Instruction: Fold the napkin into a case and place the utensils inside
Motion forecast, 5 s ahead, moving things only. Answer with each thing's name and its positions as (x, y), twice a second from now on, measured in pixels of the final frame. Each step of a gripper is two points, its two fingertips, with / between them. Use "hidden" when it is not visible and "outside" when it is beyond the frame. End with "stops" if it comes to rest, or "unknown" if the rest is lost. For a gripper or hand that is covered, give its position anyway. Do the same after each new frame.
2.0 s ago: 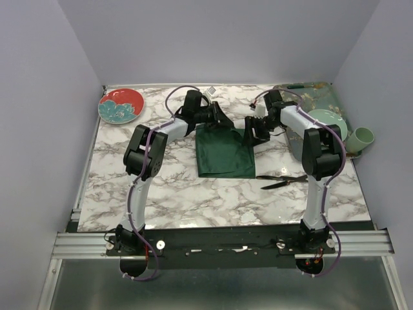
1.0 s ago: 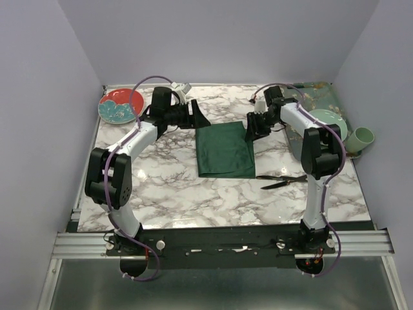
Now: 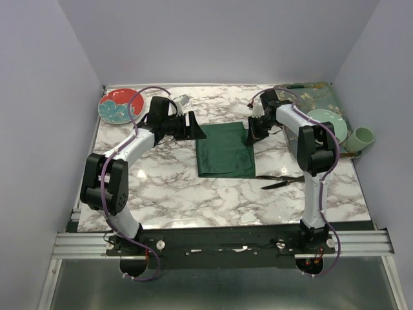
robot's right gripper: (247, 145)/(247, 145) (248, 148)/(248, 148) (249, 148)/(249, 148) (247, 145)/(250, 146) (247, 148)/(249, 148) (248, 148)/(248, 148) (249, 150)/(249, 150) (247, 153)/(252, 153) stops

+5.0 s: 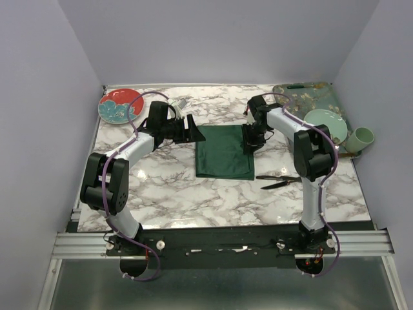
dark green napkin: (224, 152) (224, 152) (224, 152) (225, 154) (225, 154) (226, 154) (226, 154) (226, 154) (218, 155) (207, 156) (206, 156)
robot's left gripper: (195, 139)/(205, 138) (195, 139)/(205, 138) (195, 139)/(205, 138) (195, 139)/(205, 138) (195, 140)/(205, 139) (194, 139)/(204, 138) (192, 140)/(202, 139) (184, 140)/(194, 138) (169, 143)/(179, 140) (169, 141)/(178, 139) (184, 132)/(187, 131)
robot's right gripper: (244, 153)/(249, 153) (247, 153)/(247, 153) (247, 152)/(247, 152) (249, 156)/(249, 156) (247, 152)/(247, 152) (250, 160)/(250, 160) (249, 156)/(255, 156) (248, 153)/(255, 153) (237, 148)/(237, 148) (228, 150)/(237, 150) (217, 117)/(226, 116)

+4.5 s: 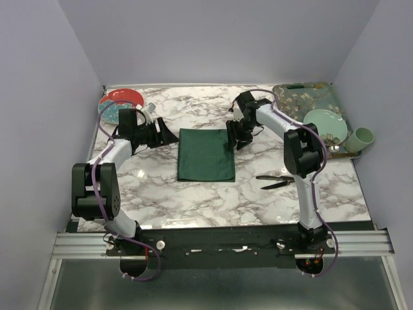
robot's left gripper: (169, 141)/(178, 139) (184, 132)/(187, 131) (192, 127)/(194, 126) (195, 138)/(197, 136) (195, 137)/(199, 132) (199, 132)/(203, 126) (193, 133)/(198, 124) (195, 151)/(200, 142) (194, 163)/(199, 155) (193, 175)/(199, 166) (192, 144)/(196, 142)
robot's right gripper: (228, 150)/(237, 149) (217, 117)/(226, 116) (214, 128)/(219, 129) (215, 132)/(223, 133) (212, 141)/(221, 145) (214, 147)/(221, 151) (215, 146)/(222, 150) (215, 146)/(223, 150) (215, 146)/(223, 150) (215, 146)/(224, 150) (211, 138)/(221, 143)

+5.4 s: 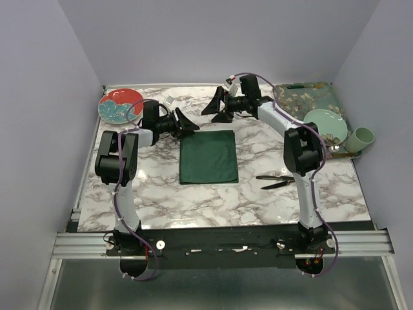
dark green napkin: (208, 158) (209, 158) (209, 158) (209, 158) (209, 158) (210, 160) (210, 160) (210, 160) (210, 160) (211, 159) (203, 167)
robot's left gripper: (195, 131)/(199, 127) (194, 136)/(198, 131) (188, 130)/(196, 126) (182, 162)/(189, 178) (175, 168)/(182, 186) (165, 151)/(176, 168) (168, 158)/(177, 175) (175, 177)/(177, 194) (177, 187)/(179, 202) (172, 172)/(178, 185) (175, 161)/(179, 177)
robot's right gripper: (202, 114)/(211, 122) (210, 127)/(219, 137) (215, 128)/(224, 136) (220, 123)/(231, 124) (222, 135)/(234, 134) (228, 155)/(239, 155) (236, 176)/(249, 174) (233, 143)/(247, 136) (226, 138)/(239, 133) (226, 151)/(237, 148) (224, 173)/(234, 171)

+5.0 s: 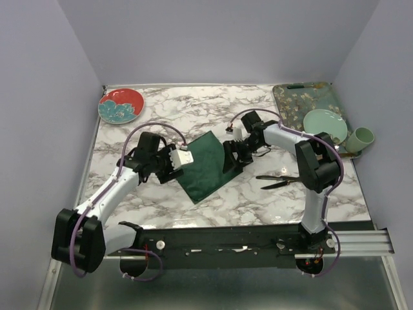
robot's left gripper: (171, 161)/(176, 176) (191, 192)/(189, 203) (194, 196)/(192, 206) (195, 198)/(195, 199) (196, 194)/(195, 199) (195, 195)/(194, 200) (196, 195)/(194, 200) (196, 198)/(196, 198) (199, 178)/(199, 178) (207, 143)/(207, 143) (208, 134)/(208, 134)
robot's right gripper: (224, 171)/(234, 170) (226, 168)/(237, 165) (229, 169)/(240, 166) (230, 170)/(242, 167) (231, 170)/(242, 168) (231, 171)/(242, 168) (231, 170)/(243, 168) (232, 169)/(243, 168) (232, 167)/(243, 165) (234, 164)/(244, 162) (238, 165)/(246, 163)

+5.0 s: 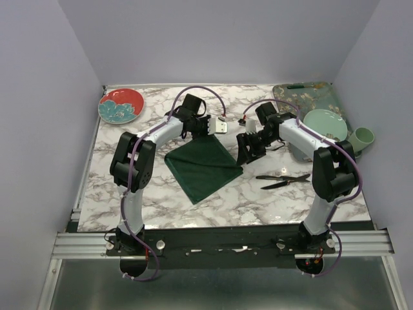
robot's left gripper: (208, 134)/(208, 134) (207, 135)/(207, 135) (196, 111)/(202, 126) (173, 100)/(189, 113) (189, 151)/(200, 148) (192, 157)/(201, 152) (189, 159)/(196, 152) (187, 159)/(192, 151) (187, 159)/(193, 152) (203, 164)/(211, 159) (195, 161)/(201, 154)
robot's right gripper: (237, 165)/(246, 163) (238, 165)/(247, 162) (237, 157)/(249, 150) (222, 126)/(231, 116) (207, 154)/(214, 154) (204, 159)/(211, 163) (211, 164)/(217, 171) (216, 164)/(223, 171) (218, 164)/(225, 169) (215, 166)/(222, 172) (218, 167)/(226, 173)

